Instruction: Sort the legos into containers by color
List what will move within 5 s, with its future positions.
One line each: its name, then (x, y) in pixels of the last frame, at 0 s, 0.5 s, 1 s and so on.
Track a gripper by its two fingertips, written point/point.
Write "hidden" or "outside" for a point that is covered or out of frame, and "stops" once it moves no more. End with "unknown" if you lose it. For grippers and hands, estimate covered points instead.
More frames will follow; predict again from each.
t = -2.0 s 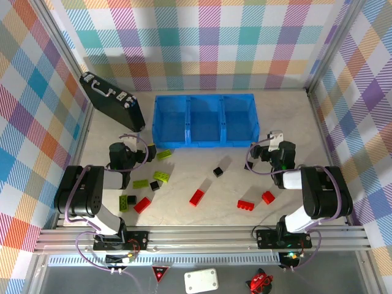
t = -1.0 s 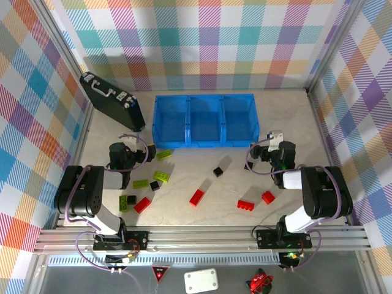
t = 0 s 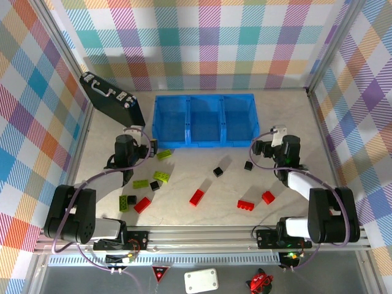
long red lego brick: (246, 205) (246, 205) (246, 205) (246, 205) (246, 205) (246, 205) (246, 205) (246, 205) (245, 195) (244, 184) (243, 173)
robot's left gripper: (132, 139)/(153, 141) (123, 140)/(146, 138) (124, 145)/(147, 146) (124, 150)/(147, 151) stops
robot's right gripper: (256, 140)/(276, 138) (254, 149)/(273, 149) (254, 153)/(269, 157) (248, 162)/(261, 166) (247, 167)/(260, 170) (246, 192)/(260, 196) (238, 199)/(257, 205) (238, 202)/(255, 208) (239, 203)/(254, 207) (238, 197)/(253, 201) (238, 170)/(253, 174)

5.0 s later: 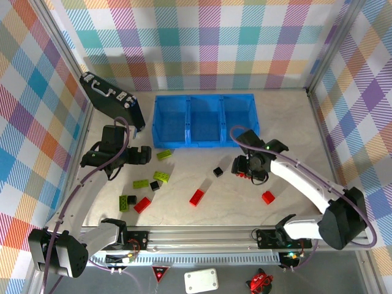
long red lego brick: (243, 173) (243, 143) (240, 132) (239, 135) (238, 137) (238, 137) hidden hidden (238, 137) stops
robot's left gripper: (124, 150)/(147, 152) (124, 150)/(147, 152) (124, 151)/(147, 152) (124, 151)/(147, 153) (124, 151)/(146, 153) (124, 151)/(146, 153) (125, 152)/(147, 153) (137, 160)/(158, 164) (147, 169)/(167, 172) (155, 176)/(173, 180) (157, 178)/(170, 183)
robot's right gripper: (237, 171)/(253, 175) (237, 139)/(251, 142) (233, 130)/(246, 131) (233, 137)/(245, 137) (232, 138)/(246, 138) (233, 131)/(248, 131) (236, 138)/(252, 139) (236, 155)/(252, 156) (236, 160)/(252, 162) (237, 162)/(253, 164) (238, 163)/(253, 165)

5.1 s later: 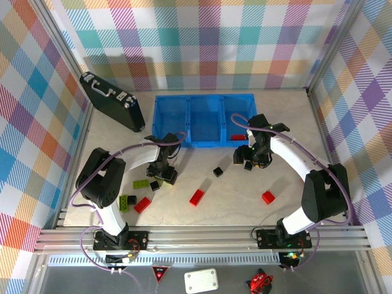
lime green lego brick: (161, 176) hidden hidden hidden hidden hidden hidden hidden hidden (205, 137) (205, 137)
robot's left gripper: (157, 178)/(169, 183) (158, 176)/(170, 179) (171, 157)/(184, 157) (189, 144)/(202, 144) (201, 133)/(214, 133) (199, 136)/(211, 136) (199, 138)/(210, 138) (198, 139)/(212, 138) (198, 138)/(212, 138) (194, 131)/(209, 132) (178, 138)/(194, 139)
robot's right gripper: (238, 163)/(254, 165) (238, 163)/(254, 165) (239, 164)/(255, 166) (241, 168)/(257, 170) (244, 170)/(260, 173) (246, 173)/(262, 176) (245, 173)/(262, 176) (246, 173)/(262, 176) (245, 171)/(262, 173) stops

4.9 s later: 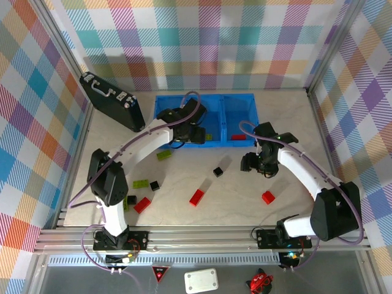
small black lego brick: (154, 186) (154, 186) (154, 186) (154, 186) (154, 186) (154, 186) (154, 185) hidden hidden (172, 130) (173, 133)
robot's left gripper: (183, 137)/(199, 138) (167, 154)/(181, 155) (154, 175)/(169, 175) (146, 185)/(158, 183) (148, 187)/(158, 184) (150, 187)/(158, 185) (150, 187)/(157, 185) (156, 168)/(163, 166) (161, 143)/(168, 142) (167, 131)/(173, 130) (169, 134)/(176, 133)

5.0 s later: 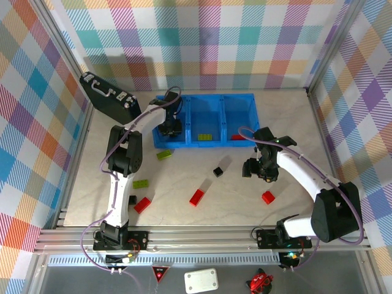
short red lego brick: (268, 197) (268, 197) (268, 197) (268, 197) (268, 197) (268, 197) (268, 197) (268, 197) (269, 198) (269, 198) (265, 187)
robot's left gripper: (169, 134)/(176, 134) (169, 134)/(177, 133) (169, 132)/(177, 131) (162, 135)/(171, 134) (147, 144)/(157, 143) (141, 153)/(151, 153) stops
robot's right gripper: (247, 176)/(263, 178) (247, 177)/(263, 179) (247, 176)/(263, 178) (249, 177)/(266, 181) (259, 178)/(275, 186) (265, 186)/(279, 200) (262, 190)/(274, 203) (263, 193)/(274, 205) (264, 195)/(273, 205) (265, 195)/(271, 203) (263, 192)/(271, 199)

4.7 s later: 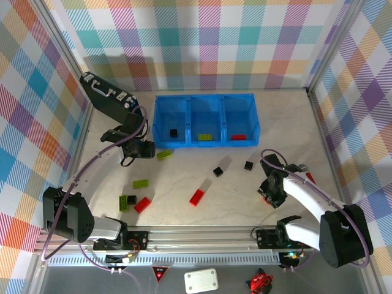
short red lego brick: (269, 198) (262, 179) (256, 159) (248, 140) (239, 127) (235, 127) stops
robot's left gripper: (139, 151)/(150, 151) (139, 151)/(150, 151) (139, 151)/(150, 151) (140, 151)/(150, 151) (140, 151)/(151, 152) (141, 152)/(151, 153) (141, 152)/(152, 153) (141, 152)/(152, 153) (142, 153)/(153, 153) (145, 157)/(157, 155) (137, 172)/(153, 169)
robot's right gripper: (264, 195)/(272, 202) (261, 187)/(270, 192) (254, 166)/(263, 169) (243, 140)/(252, 141) (235, 128)/(243, 128) (231, 129)/(239, 129) (229, 131)/(239, 130) (230, 126)/(241, 126) (234, 129)/(245, 129) (236, 139)/(247, 140) (238, 147)/(250, 148)

